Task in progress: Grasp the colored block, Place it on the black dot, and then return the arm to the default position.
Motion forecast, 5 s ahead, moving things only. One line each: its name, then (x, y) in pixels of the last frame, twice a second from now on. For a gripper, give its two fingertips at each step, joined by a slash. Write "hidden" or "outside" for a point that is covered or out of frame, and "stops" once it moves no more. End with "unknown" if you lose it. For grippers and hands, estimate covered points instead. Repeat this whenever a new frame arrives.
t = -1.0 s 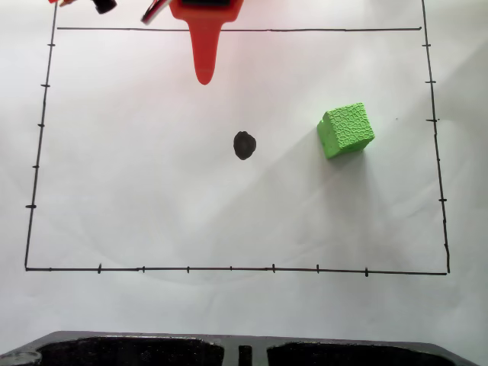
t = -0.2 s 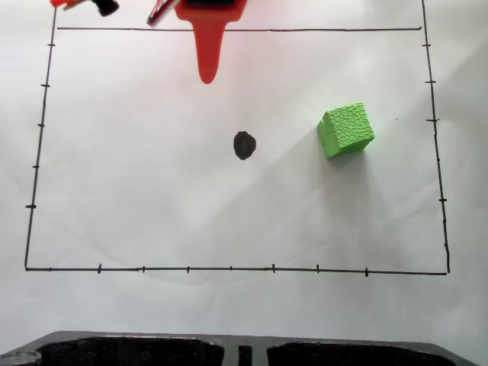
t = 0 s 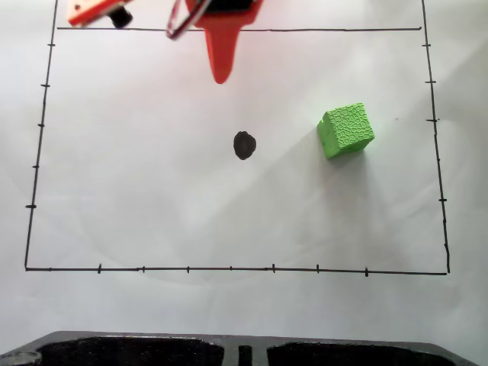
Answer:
green block: (346, 130) (346, 130) (346, 130) (346, 130) (346, 130) (346, 130) (346, 130) (345, 130) (345, 130) (287, 140) (248, 139)
orange gripper: (220, 82)/(220, 79) (270, 82)/(269, 77) (349, 103)/(342, 85) (355, 134)/(342, 90) (361, 163)/(343, 96) (368, 182)/(344, 106) (363, 172)/(343, 111) (355, 155)/(343, 114) (358, 153)/(341, 114) (298, 164)/(282, 124) (258, 163)/(245, 122)

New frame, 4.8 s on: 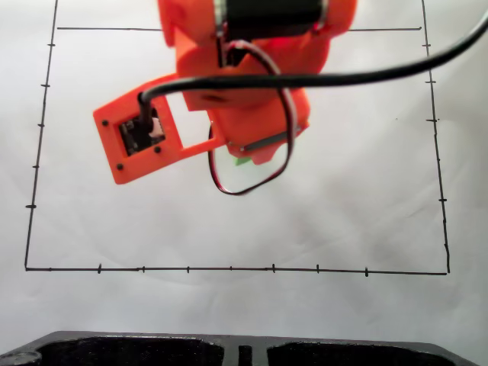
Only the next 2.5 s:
orange gripper: (260, 162)/(247, 121) (254, 166)/(242, 124) (239, 129)/(231, 99) (224, 91)/(221, 75) (210, 53)/(210, 51) (207, 66)/(208, 63)

